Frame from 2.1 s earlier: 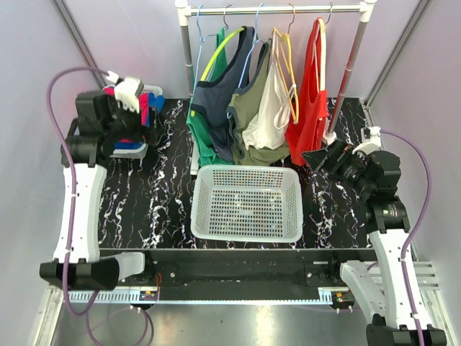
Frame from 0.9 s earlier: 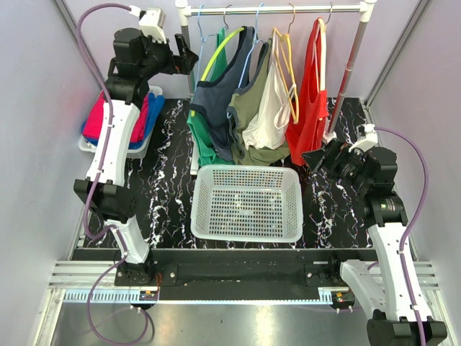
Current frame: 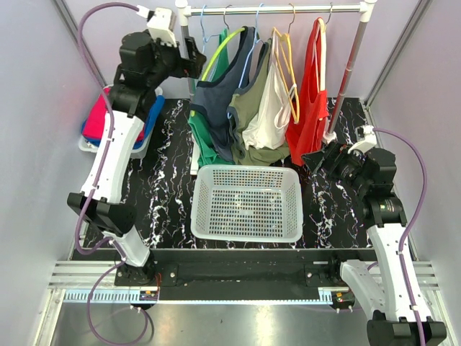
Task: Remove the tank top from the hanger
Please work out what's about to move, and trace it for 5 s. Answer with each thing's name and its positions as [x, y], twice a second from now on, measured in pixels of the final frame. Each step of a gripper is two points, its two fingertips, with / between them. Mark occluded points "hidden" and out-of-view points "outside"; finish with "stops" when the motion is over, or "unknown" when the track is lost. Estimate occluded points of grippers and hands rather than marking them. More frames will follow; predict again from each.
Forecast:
green tank top: [210, 115] [209, 115] [208, 115] [206, 114] [201, 111] [182, 114] [151, 127] [153, 123] [182, 105] [199, 114] [211, 131]
light blue wire hanger: [207, 61] [207, 61] [206, 61] [203, 57] [198, 51] [171, 51] [126, 48] [120, 39] [149, 25] [176, 29] [204, 39]
robot's left gripper: [178, 52]/[204, 57] [182, 55]/[208, 59] [197, 69]/[208, 71] [203, 71]/[203, 71] [195, 58]/[195, 58] [157, 62]/[157, 62] [93, 69]/[93, 69] [114, 45]/[114, 45] [116, 6]/[117, 6] [122, 10]/[123, 11] [173, 25]/[173, 25]
robot's right gripper: [303, 157]/[320, 161] [304, 158]/[321, 162] [303, 158]/[320, 162] [304, 158]/[319, 162] [305, 158]/[319, 162] [305, 159]/[319, 163] [306, 159]/[319, 163] [302, 160]/[316, 163] [298, 153]/[311, 146] [286, 146]/[292, 131] [275, 169]/[283, 148]

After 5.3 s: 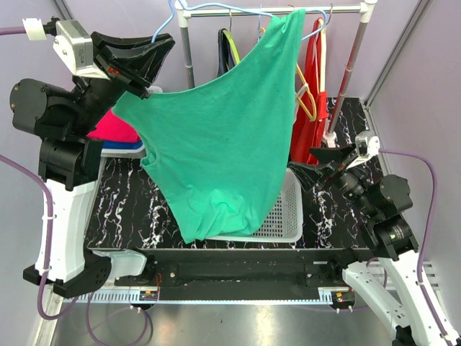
green tank top: [218, 141] [217, 143] [219, 145] [235, 139] [234, 138] [223, 140] [219, 177] [224, 197] stops
light blue wire hanger: [220, 45] [218, 49] [217, 54] [214, 58] [211, 62] [207, 67] [202, 116] [213, 158] [214, 164] stops
robot's left gripper: [170, 36]/[171, 36] [172, 45]/[173, 45] [174, 50]/[175, 51] [171, 52]/[172, 53] [166, 57]/[167, 58] [164, 62]/[165, 63] [171, 94]/[178, 101] [178, 122]/[194, 139] [164, 152]/[182, 158] [173, 172]/[184, 176] [173, 163]/[184, 169]
robot's right gripper: [290, 162]/[308, 149] [276, 173]/[290, 158] [277, 168]/[277, 168] [314, 127]/[314, 127] [289, 136]/[289, 136] [271, 121]/[271, 121] [268, 165]/[281, 161] [281, 159]/[298, 151] [280, 165]/[296, 158] [280, 169]/[296, 163] [278, 168]/[293, 163]

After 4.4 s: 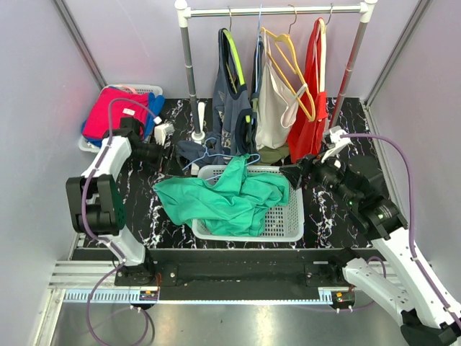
green tank top: [225, 200] [225, 200] [225, 200] [225, 200] [220, 198] [220, 194] [231, 189] [236, 188] stops
light blue wire hanger: [214, 164] [214, 164] [214, 164] [214, 164] [210, 152] [218, 142] [244, 140] [252, 137] [252, 134] [252, 134] [249, 137]
robot's left gripper: [172, 170]/[183, 175] [172, 163]/[183, 169] [180, 166]/[186, 169] [189, 174]/[190, 174] [187, 155]/[187, 155] [195, 150]/[195, 150] [221, 142]/[221, 142] [226, 132]/[226, 132] stops
robot's right gripper: [281, 168]/[296, 161] [278, 169]/[294, 163] [278, 166]/[293, 161] [282, 167]/[297, 162] [285, 168]/[300, 163] [288, 169]/[302, 163] [307, 174]/[325, 165] [301, 182]/[318, 174] [297, 184]/[312, 177] [287, 170]/[299, 164] [296, 166]/[296, 166]

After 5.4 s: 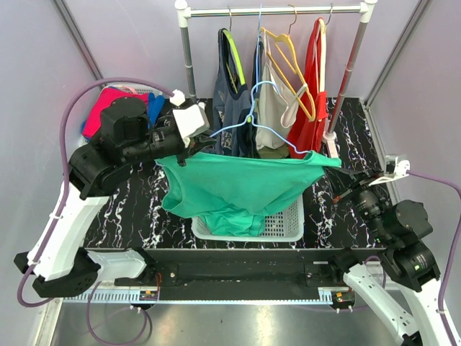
green tank top: [238, 187] [242, 189] [247, 182] [249, 184] [243, 189] [237, 193] [233, 198] [230, 201] [230, 203] [232, 205] [235, 207]
light blue wire hanger: [246, 140] [238, 137] [261, 106] [302, 93] [305, 93] [288, 102] [271, 116] [264, 122] [261, 128] [261, 134] [270, 137]
robot's left gripper: [216, 139]/[216, 139] [205, 139]/[205, 139] [218, 108]/[218, 108] [262, 102]/[262, 102] [263, 98]/[263, 98] [253, 106]/[253, 106] [231, 117]/[231, 117] [229, 125]/[229, 125] [227, 132]/[227, 132] [224, 139]/[224, 140] [235, 157]/[235, 157]
robot's right gripper: [326, 164]/[326, 164] [331, 171]/[331, 171] [337, 166]/[337, 166] [305, 165]/[305, 165] [278, 172]/[294, 172] [306, 162]/[326, 150] [304, 169]/[322, 156] [305, 165]/[318, 149] [302, 155]/[311, 144] [309, 145]/[310, 144] [316, 136]/[316, 136]

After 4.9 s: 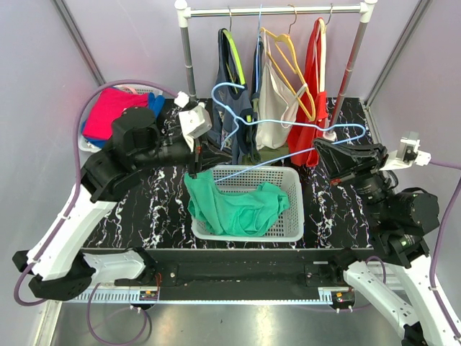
green tank top: [235, 208] [237, 204] [242, 199] [244, 195] [246, 191] [244, 190] [245, 195] [245, 205] stops
light blue wire hanger: [267, 140] [290, 122] [320, 98] [328, 83] [332, 74] [326, 79] [316, 79] [297, 81] [174, 116] [156, 115] [153, 82]
robot's left gripper: [233, 157]/[233, 157] [261, 136]/[261, 136] [272, 125]/[272, 125] [280, 111]/[280, 111] [285, 98]/[285, 98] [288, 93]/[288, 93] [277, 92]/[277, 92] [259, 89]/[259, 89] [122, 117]/[122, 117] [116, 119]/[116, 119] [122, 91]/[122, 91]
robot's right gripper: [314, 137]/[314, 137] [325, 132]/[331, 127] [300, 164]/[317, 145] [269, 166]/[284, 150] [249, 155]/[254, 148] [223, 171]/[225, 168] [255, 158]/[257, 157] [240, 170]/[241, 169] [285, 174]/[286, 174] [278, 176]/[279, 176] [278, 179]/[278, 179]

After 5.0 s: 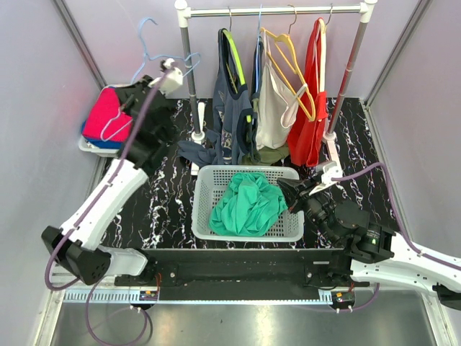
light blue wire hanger: [150, 83] [175, 76] [185, 61] [189, 61] [185, 61] [193, 63] [192, 61] [192, 61] [191, 56] [189, 49] [172, 63]
robot's left gripper: [120, 91]/[120, 91] [147, 80]/[147, 80] [166, 74]/[166, 74] [165, 68]/[165, 68] [162, 70]/[162, 70] [172, 73]/[172, 73] [170, 66]/[170, 66] [171, 69]/[171, 69] [169, 73]/[169, 73] [166, 57]/[166, 57] [149, 73]/[149, 73]
robot's right gripper: [278, 179]/[278, 179] [284, 178]/[284, 178] [287, 179]/[287, 179] [289, 179]/[289, 179] [288, 181]/[288, 181] [289, 181]/[289, 181] stops

